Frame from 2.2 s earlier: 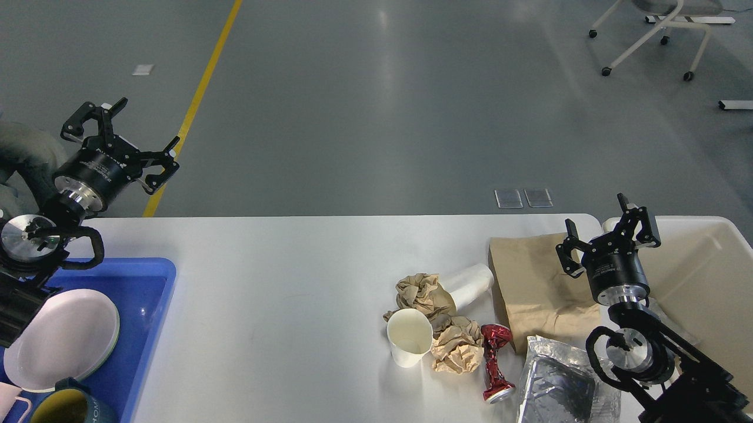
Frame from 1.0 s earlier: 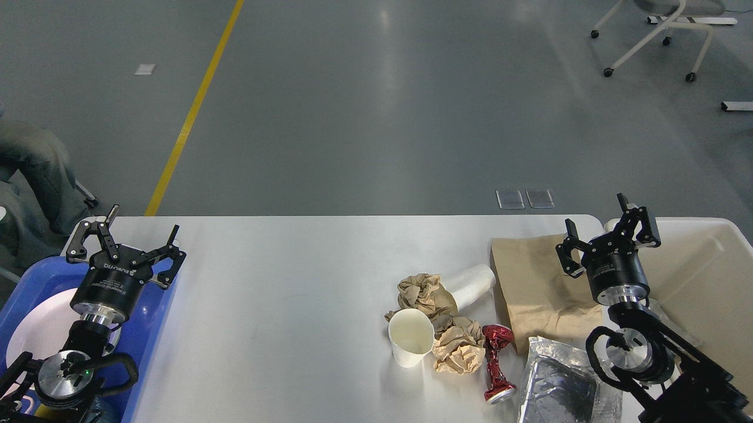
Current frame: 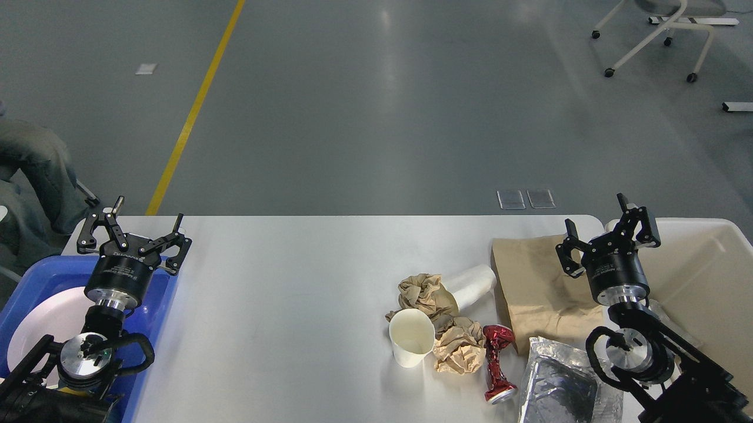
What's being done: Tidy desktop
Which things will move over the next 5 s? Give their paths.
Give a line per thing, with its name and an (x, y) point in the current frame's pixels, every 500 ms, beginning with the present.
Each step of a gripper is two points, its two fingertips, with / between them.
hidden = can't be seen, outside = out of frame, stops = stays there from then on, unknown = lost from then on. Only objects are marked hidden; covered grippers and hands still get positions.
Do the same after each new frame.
robot's right gripper: (617, 193)/(571, 217) (618, 193)/(571, 217) (618, 193)/(571, 217) (617, 193)/(571, 217) (617, 193)/(571, 217) (654, 185)/(599, 202) (647, 185)/(594, 205) (650, 194)/(599, 215) (643, 179)/(593, 204) (632, 150)/(587, 186) (595, 136)/(593, 183)

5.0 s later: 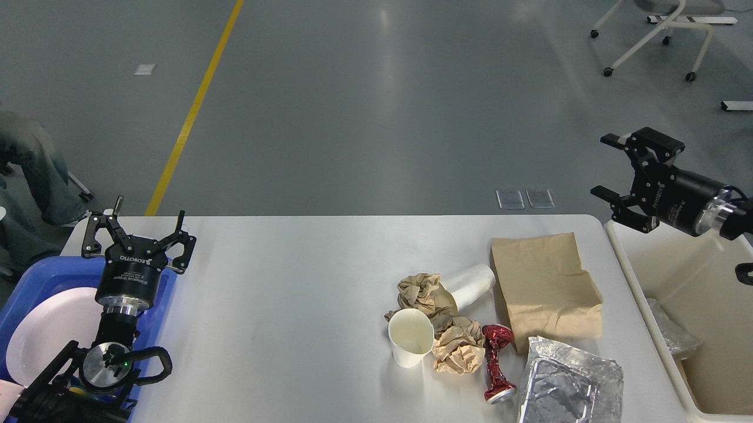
brown paper bag: (545, 290) (545, 290) (545, 290) (545, 290) (545, 290) (544, 291) (539, 299) (538, 304) (546, 284) (566, 262) (615, 244)
crushed red can: (497, 363) (497, 363) (497, 363) (497, 363) (497, 363) (496, 363) (493, 362) (491, 361) (489, 351) (488, 344) (487, 338)
robot's right gripper: (595, 136)/(593, 183) (552, 196)/(597, 220) (534, 230)/(602, 237) (565, 239)/(633, 248) (566, 250)/(621, 260) (556, 253)/(600, 264) (540, 301)/(583, 306) (560, 312)/(560, 312) (558, 298)/(558, 298) (579, 283)/(579, 283) (646, 252)/(646, 252)

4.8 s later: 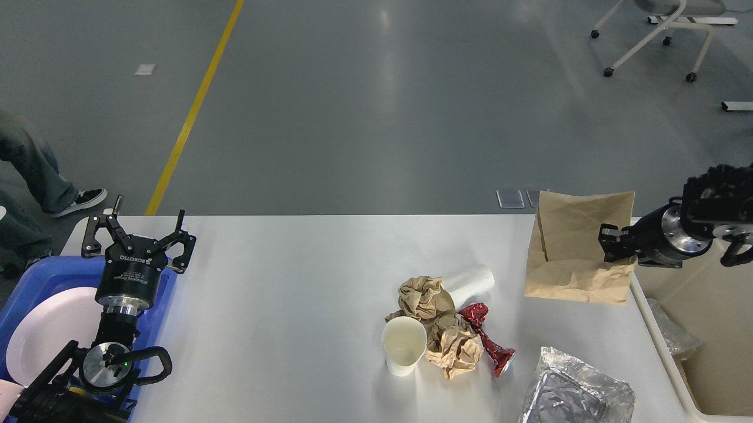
brown paper bag: (580, 247) (655, 249) (721, 261) (733, 304) (721, 333) (702, 359) (698, 367) stops
robot's right gripper: (621, 252)/(621, 252) (679, 271)/(679, 271) outside outside outside (731, 337)/outside (717, 305)/outside (674, 262)/(736, 273) (603, 216)/(673, 223) (567, 235)/(637, 242) (580, 252)/(647, 265)

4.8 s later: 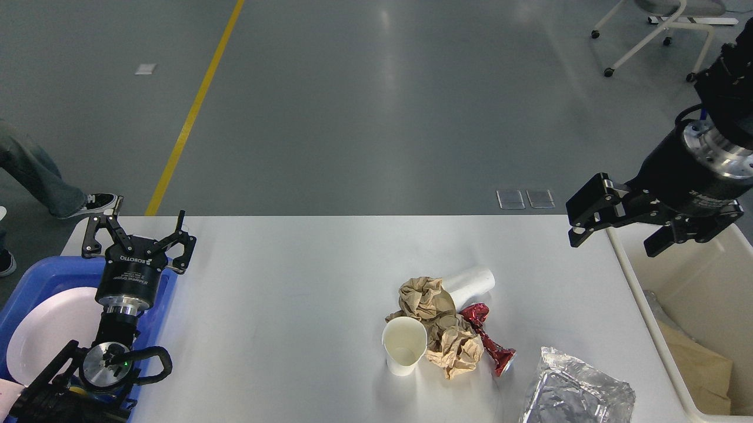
silver foil bag: (578, 391) (578, 391) (578, 391) (578, 391) (578, 391) (578, 391) (578, 394) (578, 399) (578, 403) (581, 407) (595, 402)
robot's right gripper: (574, 241)/(643, 251) (589, 306)/(649, 323) (611, 413)/outside (594, 404)/outside (537, 333)/(586, 355) (578, 239)/(645, 252) (547, 309)/(601, 326) (512, 375)/(557, 392) (516, 397)/(537, 406) (528, 410)/(528, 410) (535, 401)/(535, 401)

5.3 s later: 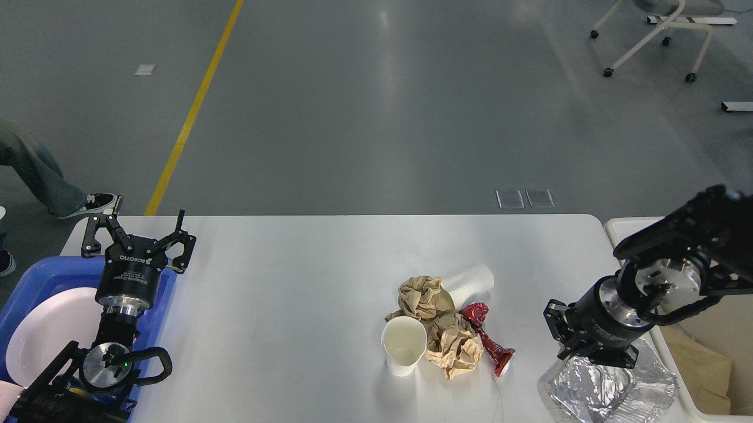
silver foil bag: (608, 387) (649, 356) (684, 342) (718, 328) (729, 339) (730, 323) (696, 345) (687, 346) stops
robot's right gripper: (563, 349)/(563, 349) (584, 284)/(584, 284) (666, 271)/(666, 271) (695, 282)/(695, 282) (718, 302)/(718, 302) (698, 313)/(715, 319) (687, 293)/(742, 315) (676, 259)/(729, 278) (595, 212)/(653, 216) (507, 242)/(577, 238) (498, 258)/(569, 257)

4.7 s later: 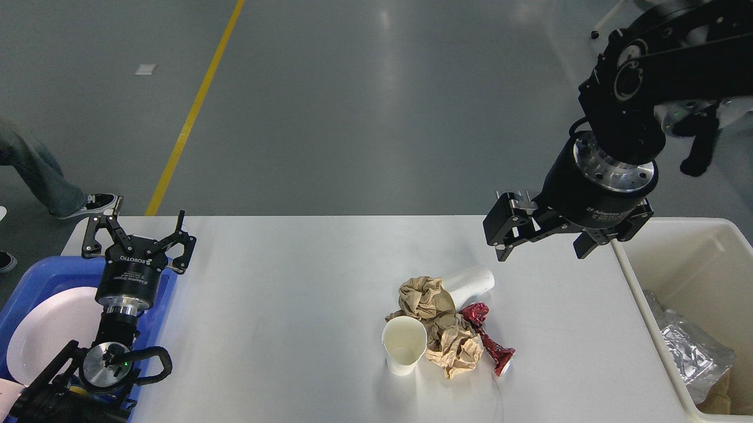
white paper cup: (404, 345) (404, 345) (404, 345) (407, 343) (421, 335) (418, 332) (397, 352) stops
crushed red can: (487, 338) (487, 338) (487, 338) (490, 338) (501, 337) stops
crumpled brown paper ball: (454, 349) (454, 349) (454, 349) (457, 348) (468, 343) stops
robot's right gripper: (500, 251)/(572, 248) (462, 278)/(527, 275) (404, 326)/(461, 318) (384, 343)/(435, 338) (407, 343)/(451, 338) (406, 330)/(452, 324) (424, 269)/(481, 263) (421, 229)/(493, 219) (423, 229)/(484, 240) (422, 244)/(463, 290) (390, 304)/(412, 354)

